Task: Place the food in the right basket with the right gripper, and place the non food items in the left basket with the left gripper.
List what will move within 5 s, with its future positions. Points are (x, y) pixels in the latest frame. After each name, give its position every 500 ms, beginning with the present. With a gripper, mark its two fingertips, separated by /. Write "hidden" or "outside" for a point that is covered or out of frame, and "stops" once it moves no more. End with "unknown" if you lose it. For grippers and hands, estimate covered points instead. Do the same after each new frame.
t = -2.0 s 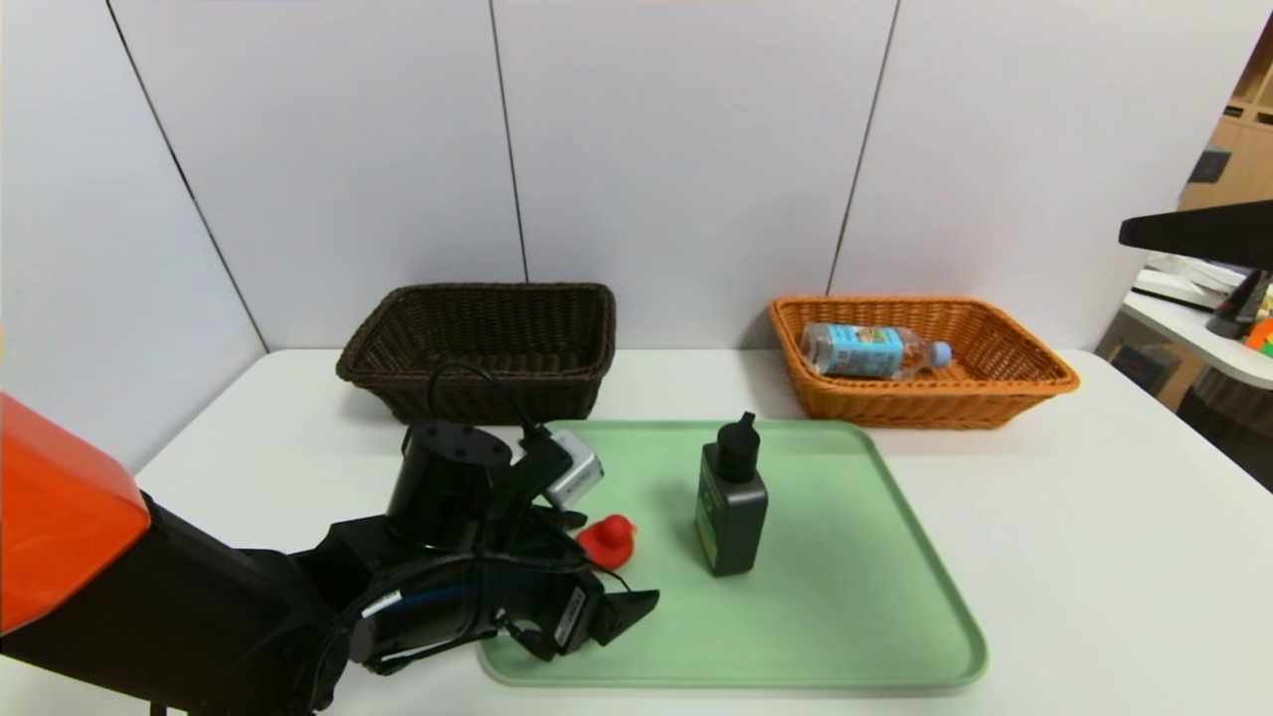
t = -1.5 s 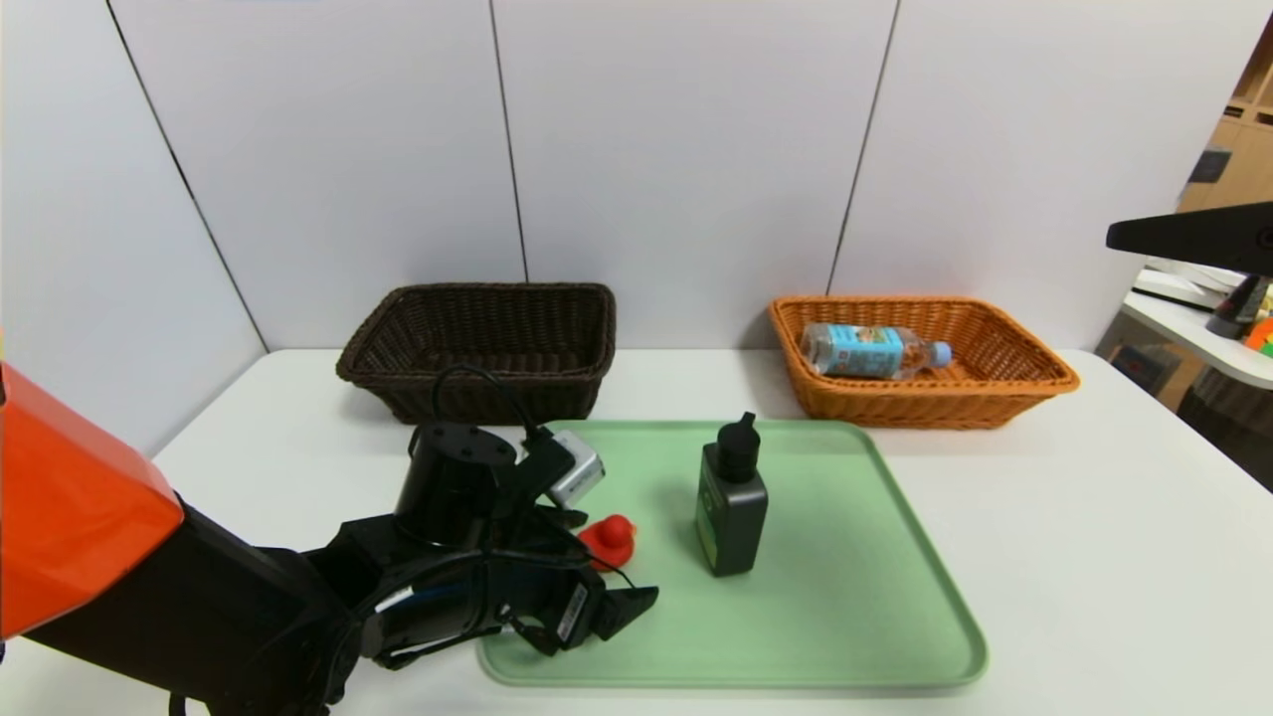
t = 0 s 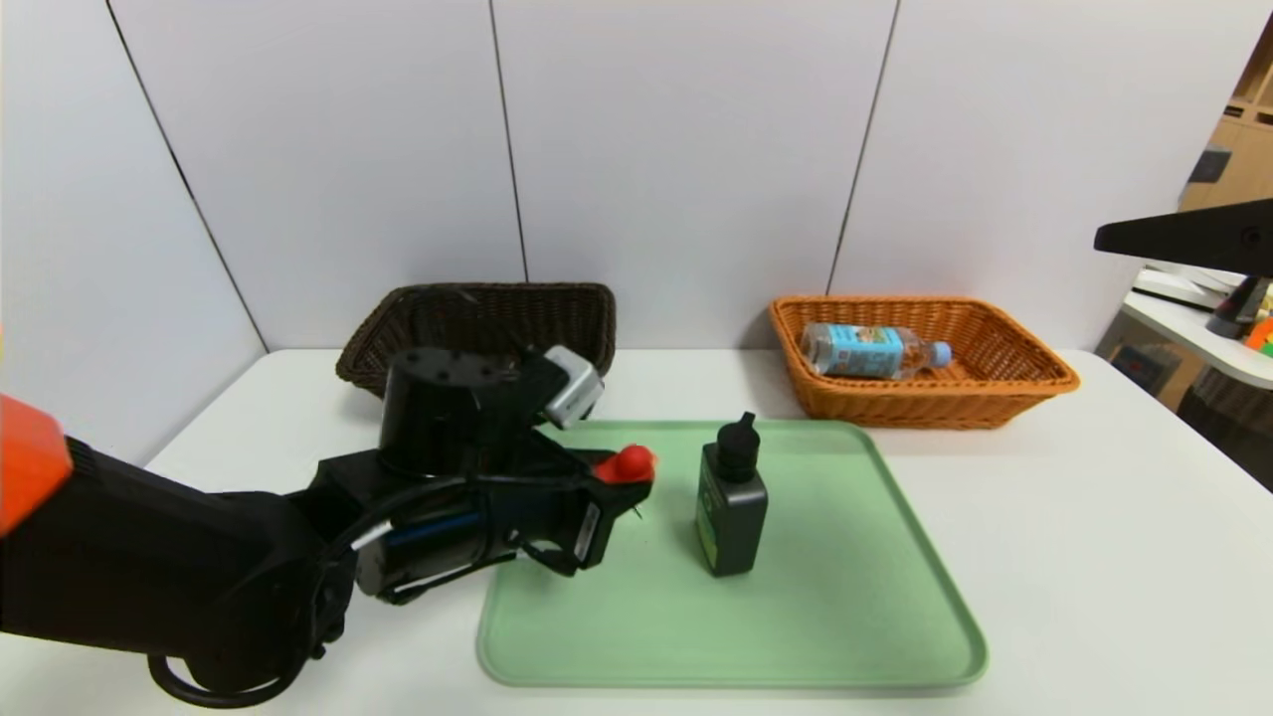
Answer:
small red toy duck: (623, 469) (520, 285) (472, 251) (468, 293) (471, 314) (465, 323) (452, 337) (438, 351) (436, 354) (436, 354) hidden
robot's left gripper: (621, 448)/(652, 469) (517, 241)/(549, 247) (444, 245)/(472, 247) (454, 283)/(479, 285) (450, 303)/(473, 305) (453, 302)/(475, 304) (453, 305)/(475, 306) (442, 302)/(481, 305) (433, 281)/(493, 285) (521, 233)/(590, 244) (556, 281)/(616, 318)
robot's right gripper: (1131, 205)/(1267, 220) (1114, 213)/(1248, 230) (1107, 213)/(1240, 233) (1109, 213)/(1240, 239) (1095, 218)/(1226, 243) (1080, 225)/(1211, 248) (1065, 231)/(1196, 252) stops

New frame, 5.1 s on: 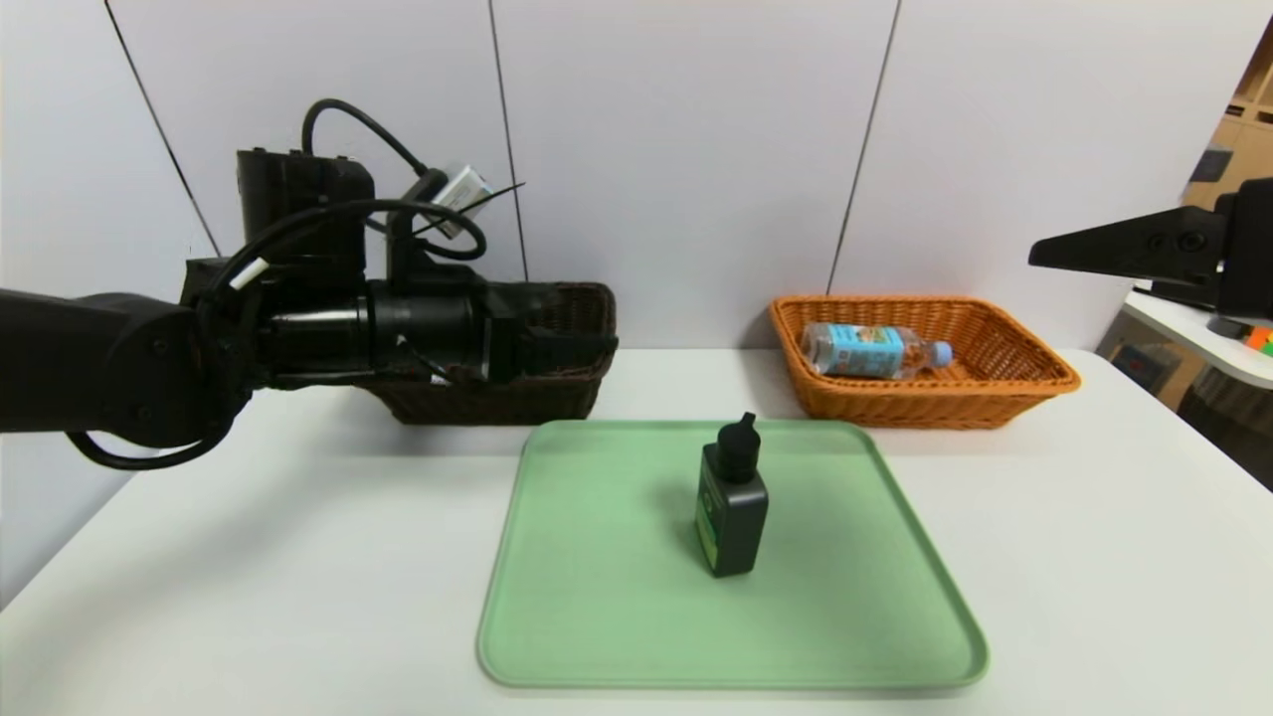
robot's left gripper: (562, 289)/(620, 331) (629, 368)/(690, 440) (693, 413)/(763, 502) (695, 442)/(764, 527) (698, 449)/(768, 531) (714, 462)/(785, 543) (718, 463)/(788, 542) (720, 461)/(790, 535) (720, 466)/(789, 538) (723, 467)/(792, 539) (729, 463)/(799, 533)
robot's right gripper: (1060, 223)/(1186, 255) (1054, 222)/(1177, 256) (1071, 208)/(1191, 251) (1081, 207)/(1200, 251) (1083, 217)/(1201, 260) (1085, 229)/(1201, 275) (1084, 230)/(1201, 276) (1082, 232)/(1199, 277) (1074, 234)/(1188, 279) stops

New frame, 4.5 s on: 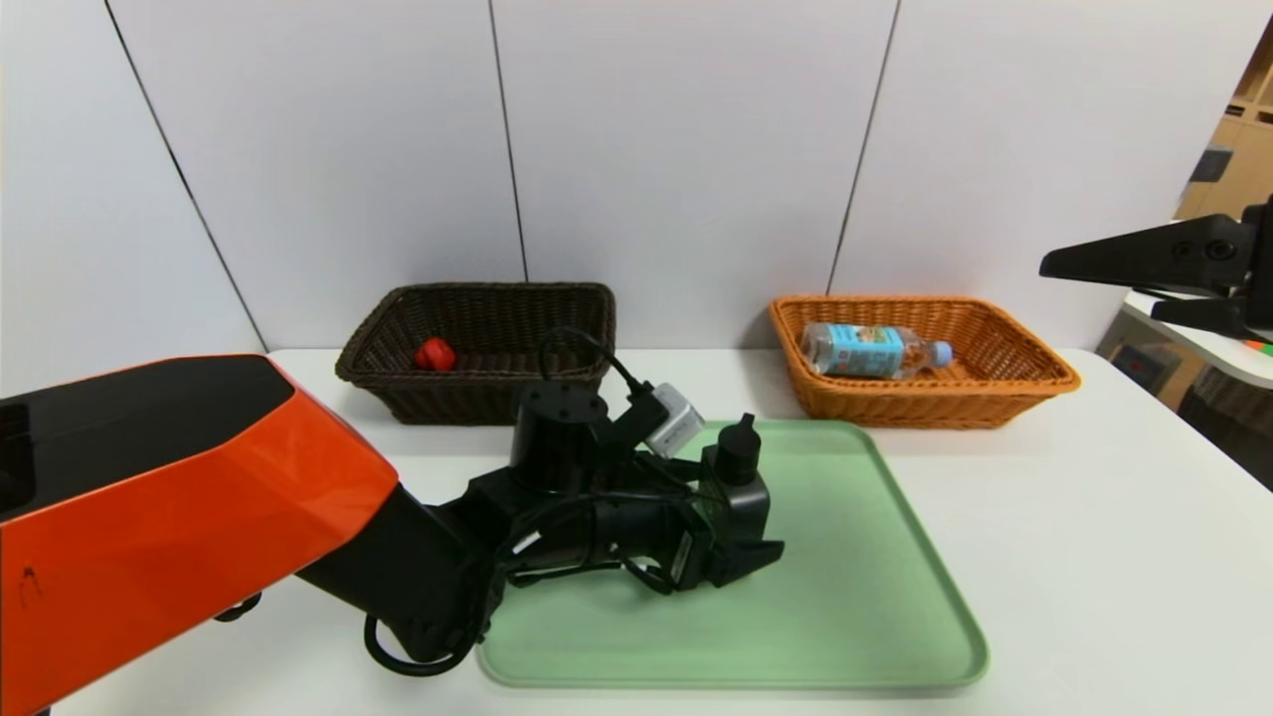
black bottle with green label: (730, 501) (730, 501) (730, 501) (730, 500) (733, 494) (733, 486) (731, 438) (697, 322) (559, 222) (518, 262) (502, 300)
robot's left gripper: (722, 467)/(792, 539) (729, 462)/(799, 533) (731, 463)/(801, 533) (741, 463)/(811, 533) (750, 470)/(802, 520) (753, 471)/(799, 516) (753, 424)/(806, 460) (730, 286)/(796, 303) (552, 213)/(605, 215) (511, 250)/(558, 256) (503, 284)/(547, 291)
robot's right gripper: (1072, 235)/(1187, 280) (1071, 237)/(1185, 281) (1065, 239)/(1179, 282) (1065, 240)/(1179, 282) (1064, 242)/(1179, 284) (1059, 251)/(1174, 292) (1055, 263)/(1171, 301) (1044, 282)/(1162, 317) stops

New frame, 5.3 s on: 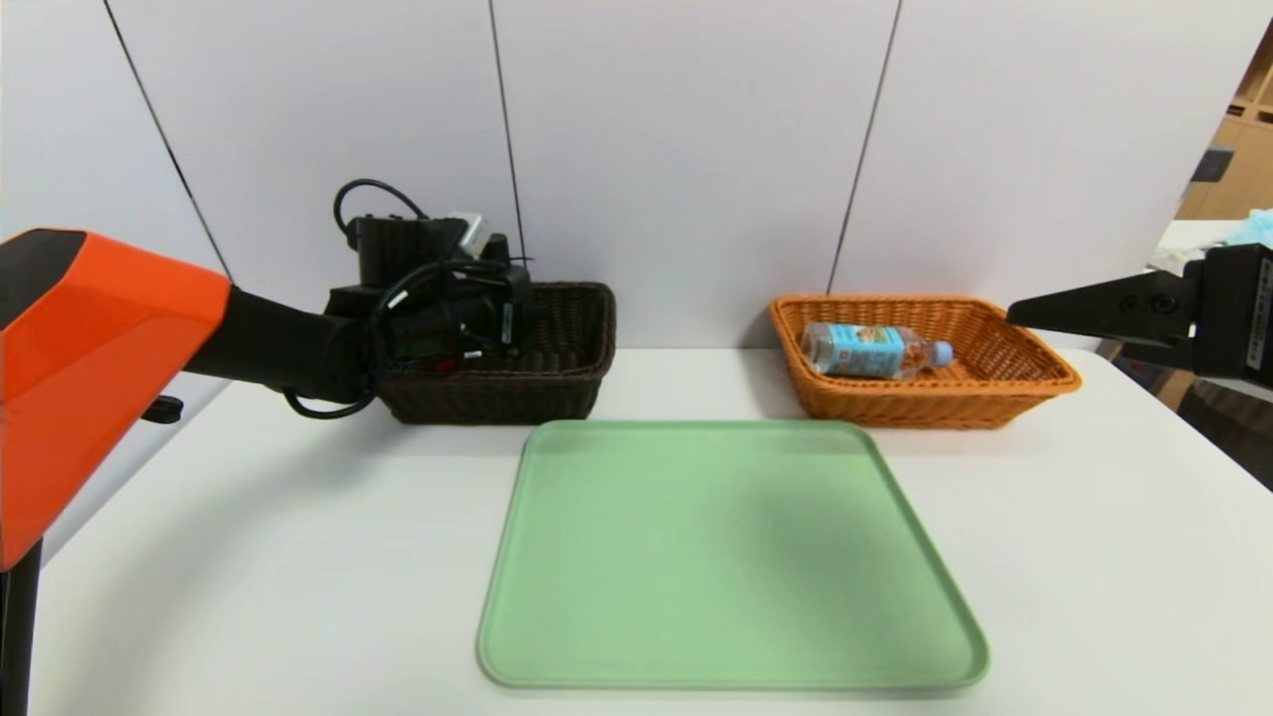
robot's left gripper: (499, 289)/(543, 296) (500, 284)/(543, 291) (499, 293)/(547, 301) (492, 292)/(551, 301) (474, 234)/(542, 248) (419, 133)/(503, 150) (255, 141)/(368, 164) (54, 197)/(208, 217) outside/(64, 396) outside outside
robot's right gripper: (1034, 287)/(1152, 321) (1034, 293)/(1151, 326) (1036, 291)/(1154, 325) (1039, 290)/(1156, 324) (1043, 291)/(1161, 325) (1058, 295)/(1181, 311) (1137, 375)/outside (1217, 416)/outside (1250, 447)/outside outside outside

